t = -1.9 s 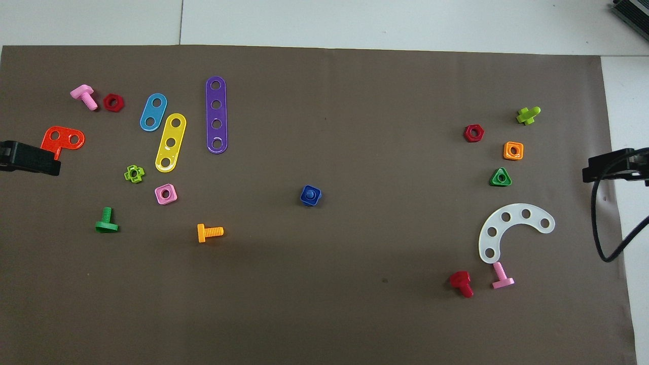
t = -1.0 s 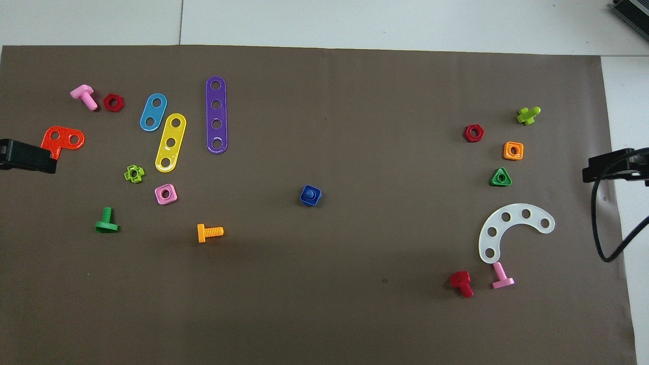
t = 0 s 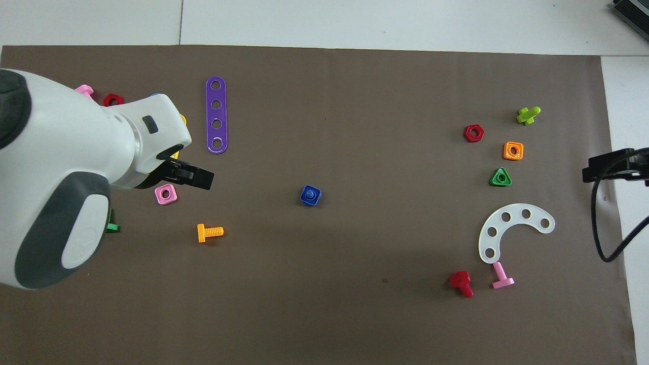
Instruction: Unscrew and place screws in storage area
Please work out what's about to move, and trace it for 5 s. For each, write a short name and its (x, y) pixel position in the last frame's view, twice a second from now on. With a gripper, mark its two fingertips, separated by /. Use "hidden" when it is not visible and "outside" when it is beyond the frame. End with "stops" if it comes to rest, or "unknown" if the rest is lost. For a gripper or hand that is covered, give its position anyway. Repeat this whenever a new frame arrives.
blue square nut: (310, 195) (310, 195) (310, 195) hidden hidden hidden hidden hidden (253, 176) (234, 175) (215, 179)
robot's left gripper: (210, 180)/(162, 167) (282, 188)/(240, 175) (310, 191)/(273, 177) (324, 193)/(290, 181) (327, 200)/(297, 188) (323, 199)/(299, 190) (318, 193)/(302, 188) (317, 187)/(300, 182) (284, 178)/(265, 175) (236, 170)/(218, 170) (219, 180)/(200, 180)
robot's right gripper: (648, 178)/(589, 175) (648, 178)/(589, 175) (648, 178)/(589, 175) (648, 178)/(589, 175) (648, 178)/(589, 175) (648, 178)/(589, 175) (648, 178)/(589, 175) (648, 178)/(589, 175) (648, 179)/(590, 176) (596, 166)/(541, 168) (423, 152)/(377, 153)

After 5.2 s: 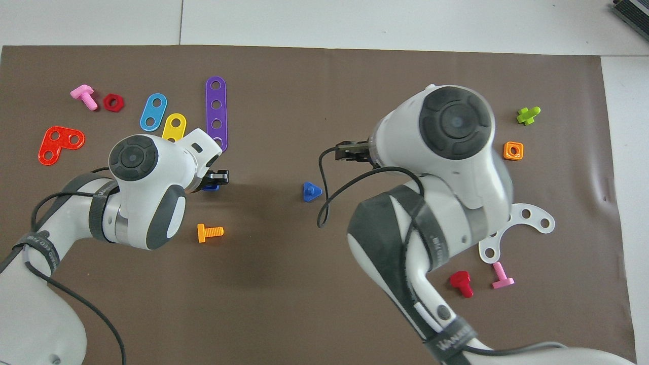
blue screw: (311, 192) hidden hidden hidden hidden hidden hidden hidden hidden hidden (427, 137)
robot's left gripper: (219, 179)/(199, 179) (219, 173)/(182, 174) (148, 168)/(104, 166) (78, 157)/(25, 153) (52, 155)/outside (62, 168)/(3, 162) (57, 169)/outside stops
robot's right gripper: (378, 159)/(336, 159) (332, 176)/(296, 180) (333, 184)/(304, 188) (327, 186)/(303, 190) (323, 189)/(305, 191) (319, 191)/(305, 193) (318, 190)/(306, 192) (318, 189)/(306, 191) (318, 190)/(311, 191) (337, 167)/(329, 168) (444, 134)/(436, 133)

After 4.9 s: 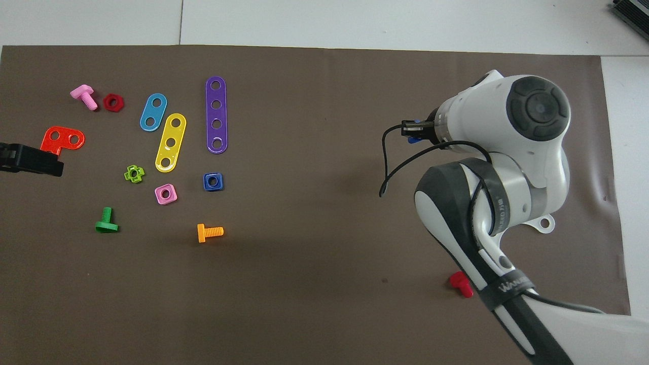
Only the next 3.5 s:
blue screw: (417, 135) (458, 146) (470, 171) stops
robot's right gripper: (425, 133)/(416, 132) (478, 155)/(471, 155) (476, 172)/(469, 172) (493, 163)/(464, 163) (571, 134)/(526, 132) outside/(615, 155) outside/(601, 173) outside/(593, 174)

